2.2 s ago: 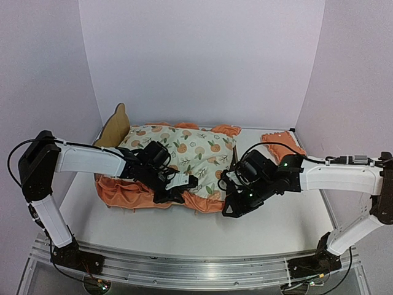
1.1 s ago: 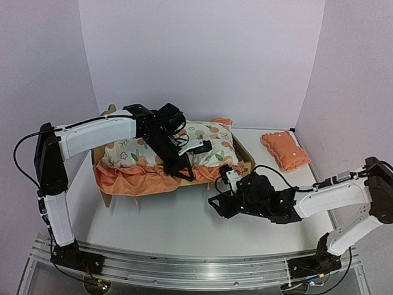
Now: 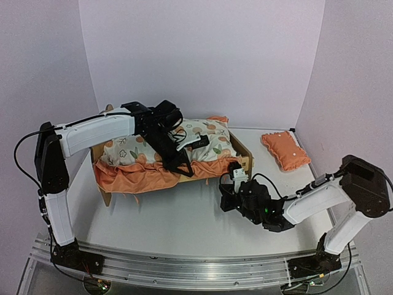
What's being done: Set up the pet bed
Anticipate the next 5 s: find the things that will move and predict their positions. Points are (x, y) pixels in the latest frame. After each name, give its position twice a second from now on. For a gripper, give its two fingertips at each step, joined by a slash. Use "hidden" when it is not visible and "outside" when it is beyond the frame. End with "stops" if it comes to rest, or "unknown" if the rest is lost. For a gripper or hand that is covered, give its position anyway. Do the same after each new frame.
wooden pet bed frame: (168, 155) (157, 155) (154, 156) (153, 157) (153, 157) (153, 157) stops
fruit-print cushion with orange ruffle: (166, 153) (158, 156) (157, 157) (157, 158) stops
robot's left gripper: (191, 173)/(191, 174) (178, 181)/(179, 183) (175, 184)/(175, 190) (187, 173)/(182, 191) (192, 182)/(191, 191) (198, 167)/(198, 167) (197, 175)/(197, 175) (199, 179)/(199, 179) (200, 185)/(200, 185) stops
robot's right gripper: (221, 186)/(221, 186) (219, 208)/(219, 208) (207, 215)/(207, 215) (209, 217)/(209, 217) (213, 218)/(213, 218) (219, 220)/(219, 220) (221, 228)/(221, 228) (219, 229)/(220, 228) (211, 216)/(219, 212) (192, 200)/(199, 198) (195, 198)/(199, 197)

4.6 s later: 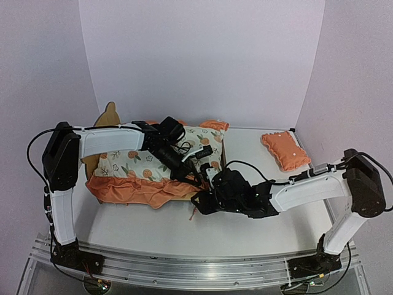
robot's left gripper: (201, 184)/(201, 184) (201, 184)/(201, 184) (200, 179)/(200, 188) (186, 185)/(184, 196) (182, 219)/(186, 231) (189, 216)/(195, 225) (194, 212)/(200, 216) (193, 207)/(197, 209) (198, 213)/(203, 215) (200, 215)/(200, 215) (190, 203)/(190, 203)
robot's right gripper: (193, 199)/(200, 198) (196, 198)/(198, 197) (200, 210)/(201, 210) (202, 227)/(203, 227) (203, 222)/(203, 222) (200, 226)/(200, 226) (196, 224)/(196, 223) (198, 226)/(198, 226) (198, 226)/(198, 226) (198, 225)/(202, 222) (189, 220)/(202, 215)

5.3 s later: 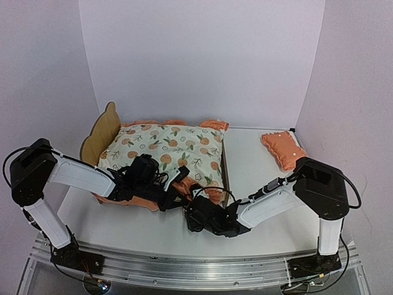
robot's left gripper: (187, 203)/(187, 203) (189, 201)/(189, 201) (199, 183)/(199, 183) (200, 169)/(200, 169) (198, 193)/(198, 193) (195, 225)/(195, 225) (184, 224)/(181, 236) (194, 221)/(193, 233) (203, 222)/(201, 235) (208, 226)/(206, 234) (208, 230)/(208, 230)
robot's right gripper: (187, 214)/(199, 211) (206, 219)/(206, 219) (214, 223)/(214, 223) (221, 232)/(221, 232) (218, 228)/(218, 228) (210, 233)/(210, 233) (203, 236)/(203, 236) stops

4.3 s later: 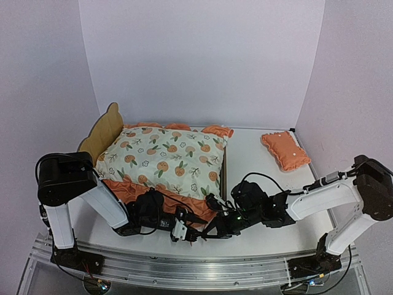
robot's left gripper: (207, 223)/(204, 233) (208, 231)/(208, 232) (210, 222)/(210, 222) (207, 215)/(207, 215) (202, 216)/(202, 216) (201, 215)/(201, 215) (202, 213)/(202, 213) (202, 213)/(202, 213) (201, 212)/(201, 212) (196, 220)/(196, 220) (199, 228)/(199, 228)
robot's right gripper: (202, 236)/(202, 236) (202, 234)/(202, 234) (205, 231)/(211, 230) (200, 244)/(211, 237) (183, 239)/(195, 232) (187, 231)/(193, 229) (218, 233)/(222, 231) (196, 235)/(206, 228) (194, 233)/(198, 230) (209, 234)/(209, 234) (210, 230)/(210, 230)

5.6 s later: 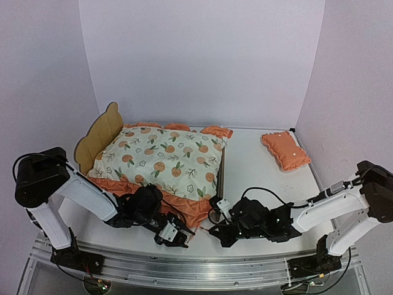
robot's left gripper: (194, 235)/(188, 246) (191, 217)/(185, 235) (199, 216)/(197, 225) (200, 211)/(200, 211) (199, 172)/(199, 172) (192, 170)/(195, 180) (189, 165)/(192, 188) (187, 213)/(189, 223) (190, 222)/(194, 230) (195, 222)/(198, 226) (191, 226)/(191, 226)
robot's right gripper: (210, 231)/(210, 231) (210, 230)/(210, 230) (209, 230)/(209, 230) (211, 229)/(211, 229) (208, 228)/(208, 228) (207, 228)/(207, 228) (206, 225)/(206, 225) (206, 225)/(206, 225) (206, 225)/(206, 225) (206, 225)/(206, 225) (208, 217)/(208, 217)

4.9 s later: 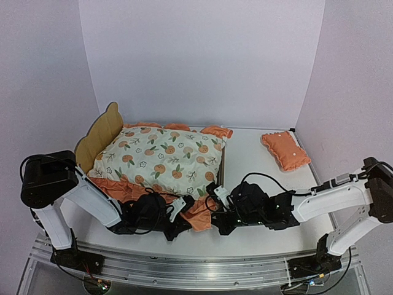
fruit-print cushion with orange ruffle: (158, 170) (158, 170) (158, 170) (158, 168) (158, 165) (159, 163) (160, 163) stops
robot's left gripper: (192, 226)/(192, 226) (190, 223)/(193, 229) (190, 214)/(195, 223) (192, 203)/(199, 213) (191, 194)/(198, 201) (194, 189)/(201, 196) (198, 189)/(205, 198) (203, 191)/(204, 192) (204, 192)/(204, 192) (211, 189)/(214, 196) (210, 190)/(213, 195)
robot's right gripper: (208, 219)/(208, 219) (208, 219)/(208, 219) (207, 219)/(207, 219) (206, 217)/(206, 217) (204, 213)/(204, 213) (210, 208)/(210, 208) (212, 205)/(212, 205) (213, 202)/(213, 202) (217, 195)/(217, 195) stops

